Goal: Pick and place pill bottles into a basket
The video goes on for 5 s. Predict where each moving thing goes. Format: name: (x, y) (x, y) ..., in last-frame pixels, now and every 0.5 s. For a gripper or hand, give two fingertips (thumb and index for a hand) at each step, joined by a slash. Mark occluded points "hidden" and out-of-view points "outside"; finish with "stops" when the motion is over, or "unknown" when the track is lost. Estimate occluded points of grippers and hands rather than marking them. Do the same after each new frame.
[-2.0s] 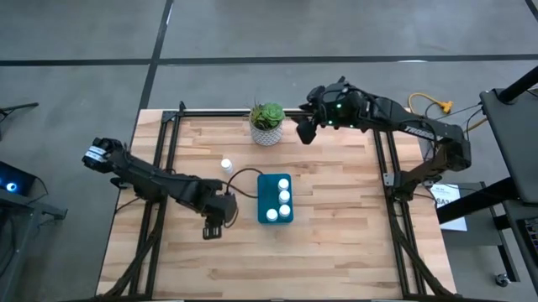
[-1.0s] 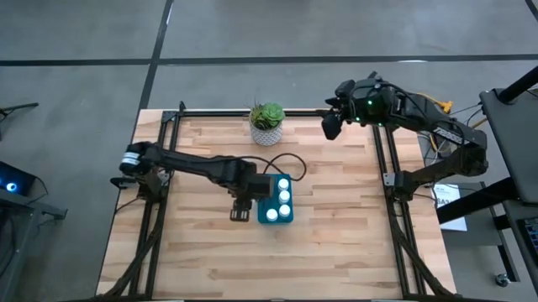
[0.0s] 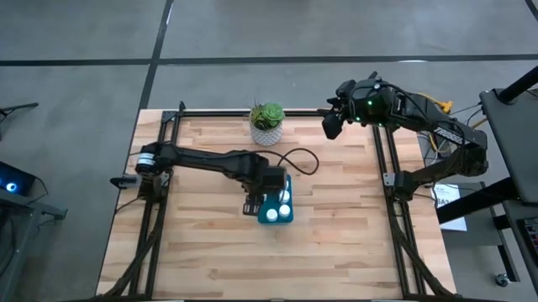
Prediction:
robot's left gripper: (261, 189)/(260, 197) (269, 191)/(268, 199) (274, 190)/(272, 198) (274, 193)/(272, 201) (269, 195)/(267, 204) (271, 195)/(269, 203) (270, 193)/(269, 202) (272, 194)/(271, 203) (265, 194)/(263, 207) (265, 191)/(263, 206) (256, 177)/(256, 193)

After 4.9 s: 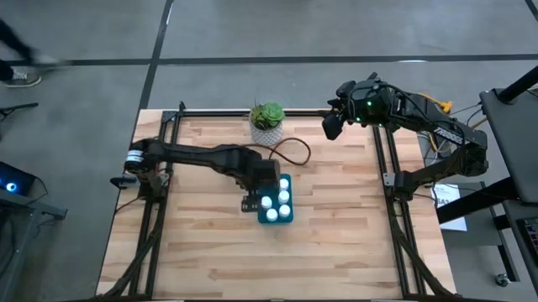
white pill bottle: hidden hidden (227, 167) (227, 167) (227, 167) (227, 167) (227, 167) (227, 167) (230, 166) (239, 165) (248, 164)
hand on the left: outside (81, 86)/(86, 95) (111, 123)/(111, 131) (133, 121)/(131, 128) (143, 95)/(136, 104) (137, 100)/(128, 107) (122, 99)/(116, 103) (130, 56)/(126, 61) (134, 31)/(132, 35) outside outside
hand on the right: outside (61, 7)/(65, 9) (85, 42)/(88, 46) (140, 90)/(148, 93) (234, 95)/(245, 97) (274, 96)/(284, 100) (244, 101)/(249, 106) (228, 76)/(234, 81) (219, 60)/(225, 65) outside outside
robot's left gripper: (259, 182)/(259, 197) (238, 165)/(239, 181) (222, 161)/(224, 176) (224, 156)/(227, 170) (225, 155)/(228, 168) (226, 151)/(228, 164) (225, 155)/(227, 168) (227, 157)/(230, 169) (226, 160)/(227, 166) (233, 146)/(235, 153) (247, 155)/(248, 163)
robot's right gripper: (319, 112)/(327, 103) (315, 106)/(324, 98) (316, 103)/(325, 96) (317, 95)/(326, 87) (315, 93)/(324, 84) (308, 98)/(317, 89) (308, 96)/(316, 88) (307, 97)/(316, 88) (307, 97)/(316, 88) (307, 97)/(316, 88) (315, 88)/(324, 80)

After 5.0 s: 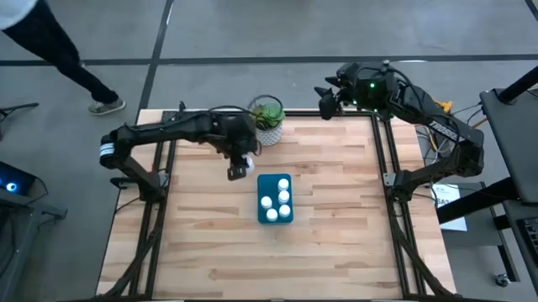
white pill bottle: (248, 164) hidden hidden hidden hidden hidden (266, 189) stops
robot's left gripper: (247, 155)/(248, 163) (261, 163)/(261, 171) (269, 171)/(269, 178) (273, 179)/(272, 186) (269, 183)/(269, 190) (268, 182)/(267, 193) (269, 171)/(268, 184) (255, 135)/(259, 150) (235, 113)/(239, 130) (221, 109)/(224, 126) (200, 100)/(200, 110)
robot's right gripper: (315, 88)/(324, 80) (327, 81)/(337, 73) (329, 86)/(339, 78) (329, 87)/(339, 80) (329, 87)/(339, 80) (329, 87)/(338, 80) (329, 87)/(338, 80) (324, 86)/(333, 79) (318, 98)/(316, 87) (331, 115)/(326, 102) (363, 109)/(358, 94)

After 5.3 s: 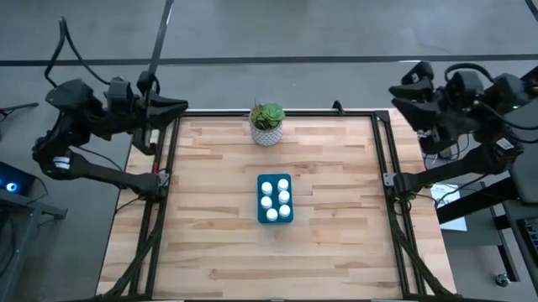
robot's left gripper: (186, 102)/(186, 103) (138, 97)/(138, 97) (125, 107)/(125, 108) (115, 120)/(115, 120) (146, 126)/(146, 126) (158, 139)/(158, 139) (171, 142)/(171, 142) (191, 149)/(191, 149) (192, 150)/(192, 151) (208, 166)/(208, 166) (215, 182)/(215, 183)
robot's right gripper: (392, 98)/(389, 88) (450, 80)/(450, 80) (477, 81)/(477, 81) (497, 99)/(497, 99) (458, 109)/(458, 109) (416, 126)/(416, 126) (378, 146)/(378, 146) (365, 150)/(365, 150) (341, 168)/(341, 168) (338, 170)/(338, 170) (336, 171)/(336, 171)

